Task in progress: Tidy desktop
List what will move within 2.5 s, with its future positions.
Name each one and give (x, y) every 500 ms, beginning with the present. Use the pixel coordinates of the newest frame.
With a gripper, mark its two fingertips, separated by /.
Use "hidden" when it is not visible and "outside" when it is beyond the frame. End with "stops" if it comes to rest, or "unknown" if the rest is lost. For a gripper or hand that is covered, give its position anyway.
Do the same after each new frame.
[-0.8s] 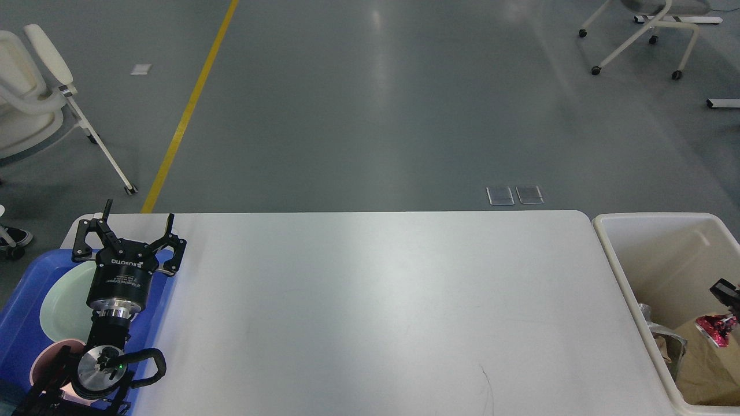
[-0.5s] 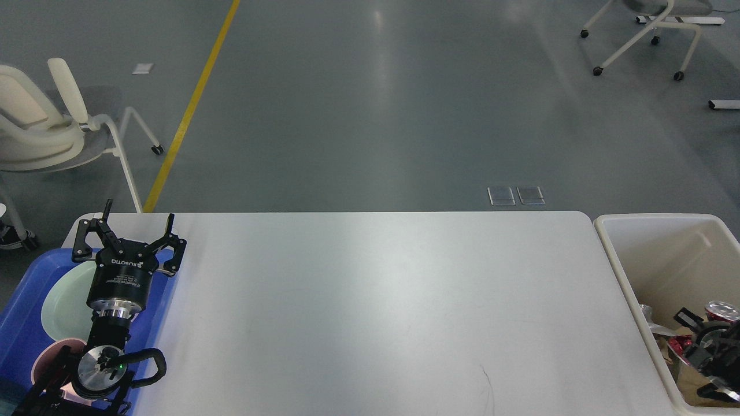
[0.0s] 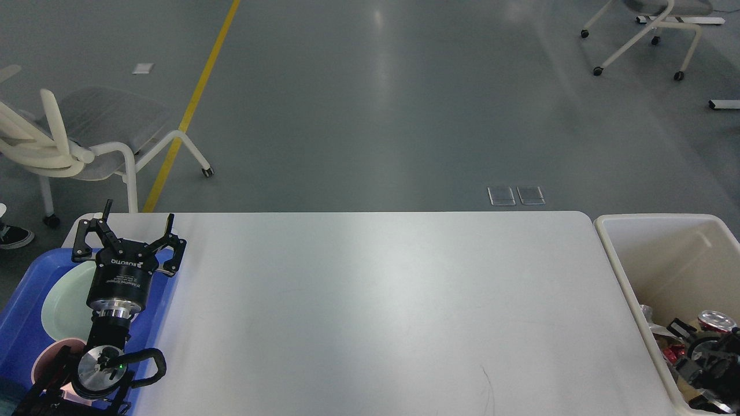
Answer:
crushed red can: (695, 337) (666, 322) hidden hidden hidden hidden
robot's right gripper: (685, 329)/(725, 357) (691, 320)/(739, 353) (709, 254)/(738, 296) (684, 132)/(655, 176) (641, 159)/(596, 189) (623, 192)/(578, 218)

